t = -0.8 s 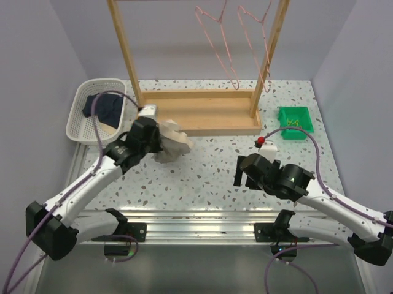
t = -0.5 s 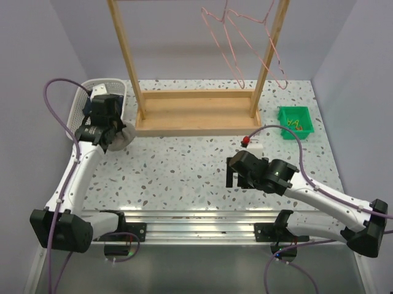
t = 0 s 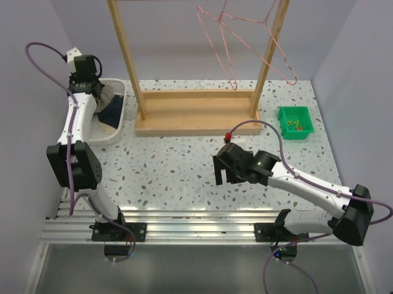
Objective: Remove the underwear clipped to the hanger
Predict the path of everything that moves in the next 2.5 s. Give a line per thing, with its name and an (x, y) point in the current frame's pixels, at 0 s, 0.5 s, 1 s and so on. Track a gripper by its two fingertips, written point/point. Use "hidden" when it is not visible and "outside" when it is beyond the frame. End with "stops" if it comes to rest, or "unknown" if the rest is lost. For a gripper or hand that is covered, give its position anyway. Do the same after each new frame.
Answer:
grey-beige underwear: (103, 98) (107, 111) (107, 115) stops
robot's left gripper: (89, 89)/(93, 87) (88, 100)/(108, 89) (132, 101)/(149, 98) (156, 101)/(165, 101) (161, 113)/(168, 117) (161, 123)/(169, 126)
robot's right gripper: (219, 179)/(241, 175) (217, 170)/(240, 166) (222, 158)/(245, 155) (237, 147)/(259, 143) (263, 145)/(283, 137) (266, 150)/(285, 140)

